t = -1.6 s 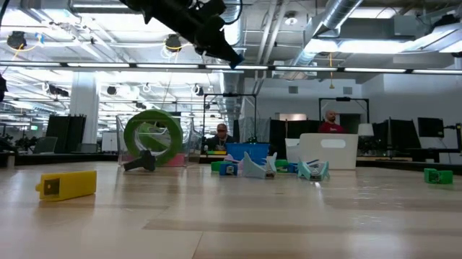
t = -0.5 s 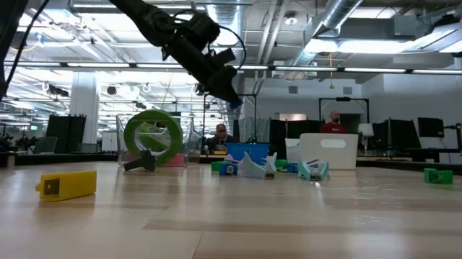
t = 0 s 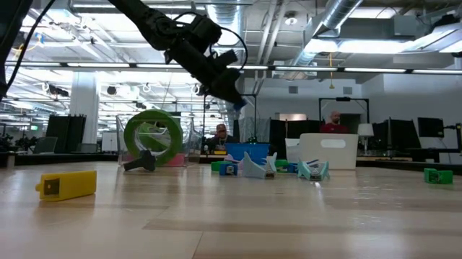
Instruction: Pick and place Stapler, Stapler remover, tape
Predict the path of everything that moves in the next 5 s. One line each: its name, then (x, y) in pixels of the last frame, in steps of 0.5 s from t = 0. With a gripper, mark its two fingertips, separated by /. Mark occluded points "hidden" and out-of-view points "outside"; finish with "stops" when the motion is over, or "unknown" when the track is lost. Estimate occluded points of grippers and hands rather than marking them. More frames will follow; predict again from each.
robot's left gripper: (241, 103)/(243, 103) (239, 103)/(244, 103) (242, 92)/(249, 91) (247, 34)/(252, 25) outside outside (218, 19)/outside (210, 4)/outside outside stops
robot's right gripper: outside outside outside outside outside outside outside (356, 23)/(335, 33) (345, 62)/(320, 63) (359, 100)/(329, 95) (349, 103)/(319, 95)

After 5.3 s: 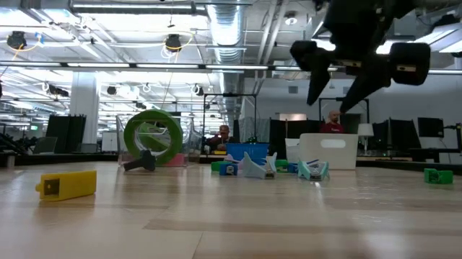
mint green staple remover: (313, 170) (313, 170) (313, 170) (313, 170) (313, 170) (314, 170) (317, 170) (316, 158) (309, 128) (304, 111) (313, 118)
robot's right gripper: (340, 112)/(310, 105) (332, 142)/(307, 136) (344, 151)/(323, 147) (339, 149)/(320, 147) (334, 160)/(317, 156) (337, 161)/(325, 159) (330, 159)/(329, 159) (326, 153)/(326, 153) (315, 113)/(315, 113) (305, 96)/(305, 96) (316, 110)/(316, 110)

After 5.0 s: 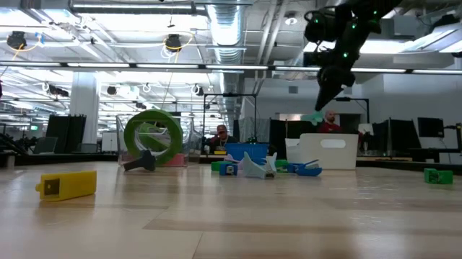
mint green staple remover: (313, 118) (320, 120) (324, 129) (326, 136) hidden hidden hidden hidden hidden hidden hidden
robot's left gripper: outside outside outside outside outside outside outside (205, 2)/outside stops
robot's right gripper: (316, 110)/(316, 110) (324, 113)/(324, 113) (327, 123)/(327, 123) (326, 143)/(326, 143) (323, 143)/(323, 142) (318, 129)/(318, 126) (304, 76)/(300, 81) (316, 76)/(305, 83) (323, 78)/(310, 88) (311, 135)/(305, 139) (314, 173)/(311, 172)

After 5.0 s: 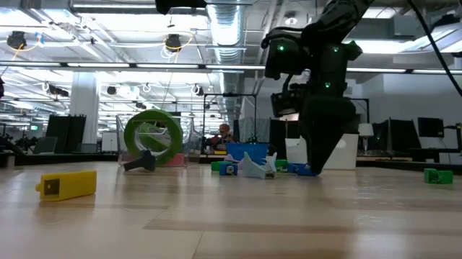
small blue stapler: (309, 170) (309, 170) (309, 170) (301, 135) (279, 101) (260, 79) (255, 110) (251, 134) hidden hidden hidden
robot's right gripper: (314, 173)/(311, 172) (313, 173)/(311, 172) (313, 172)/(312, 172) (305, 131)/(305, 132) (282, 82)/(282, 84) (254, 79)/(255, 80) (252, 111)/(254, 112) (250, 136)/(252, 137) (247, 131)/(256, 135) (261, 86)/(263, 93) (291, 47)/(288, 60)

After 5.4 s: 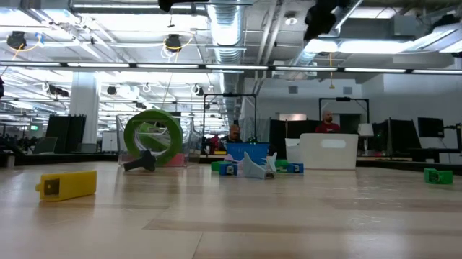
robot's right gripper: (313, 23)/(305, 40) (327, 9)/(318, 27) (373, 50)/(357, 64) (424, 108)/(395, 114) (439, 111)/(403, 118) (419, 84)/(391, 98) (415, 116)/(398, 123) (413, 129)/(417, 135) (419, 156)/(423, 158) (429, 161)/(430, 161) (431, 174)/(430, 170)

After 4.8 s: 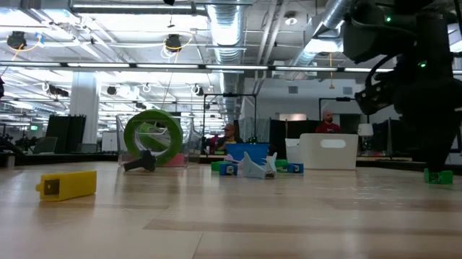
small green stapler: (438, 176) (438, 176) (438, 176) (436, 176) (414, 165) (368, 140) (323, 114) (288, 92) (278, 83) (271, 82) (259, 96)
robot's right gripper: (435, 172)/(434, 169) (437, 182)/(435, 178) (439, 184)/(437, 181) (439, 183)/(437, 181) (418, 173)/(417, 173) (363, 143)/(364, 147) (311, 111)/(316, 118) (280, 91)/(285, 97) (271, 82)/(276, 87) (266, 78)/(272, 82) (254, 96)/(259, 98)

